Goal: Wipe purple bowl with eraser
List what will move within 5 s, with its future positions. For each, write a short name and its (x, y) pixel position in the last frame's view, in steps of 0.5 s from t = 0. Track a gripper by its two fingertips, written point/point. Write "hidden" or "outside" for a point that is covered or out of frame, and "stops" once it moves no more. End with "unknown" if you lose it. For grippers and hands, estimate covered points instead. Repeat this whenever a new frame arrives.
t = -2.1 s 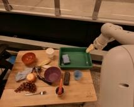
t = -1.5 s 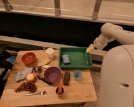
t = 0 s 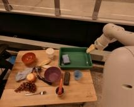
robot's right gripper: (89, 52)/(99, 51) (84, 55)/(94, 54) (75, 60)/(85, 56) (74, 62)/(83, 58) (69, 66)/(78, 61) (67, 69)/(76, 64) (66, 72)/(74, 66) (65, 73)/(73, 68) (64, 75)/(72, 71) (64, 76)/(72, 72) (63, 77)/(73, 73)

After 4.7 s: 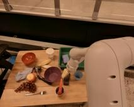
dark rectangular eraser: (67, 78) (67, 78) (67, 78) (66, 78) (66, 79) (66, 80) (66, 79) (68, 75) (69, 70) (61, 65) (58, 67)
robot's right gripper: (64, 77)/(73, 73) (64, 77)/(73, 73) (64, 77)/(73, 73) (62, 78)/(72, 74) (63, 78)/(70, 75) (65, 77)/(67, 76) (65, 76)/(68, 75) (68, 73)/(71, 72) (70, 66)/(72, 66) (62, 62)/(64, 61) (62, 62)/(64, 61)

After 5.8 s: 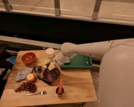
dark rectangular eraser: (52, 71) (48, 71) (51, 71) (48, 71) (49, 72) (51, 71) (47, 70) (47, 69) (46, 69) (46, 71) (50, 71)
robot's right gripper: (52, 67)/(54, 66) (49, 68)/(51, 67) (50, 68)/(52, 67) (49, 67)/(51, 66) (47, 71)/(49, 70) (51, 68)/(53, 67) (47, 67)/(49, 66) (48, 71)/(50, 70) (49, 65)/(51, 64) (46, 69)/(48, 68) (49, 69)/(51, 67)

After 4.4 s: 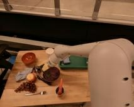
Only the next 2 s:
dark rectangular eraser: (45, 71) (49, 73) (52, 67) (48, 71) (46, 73)
robot's right gripper: (46, 68)/(48, 67) (49, 70)/(51, 69) (51, 64)/(53, 63) (49, 68)/(51, 67) (47, 73)/(49, 72)

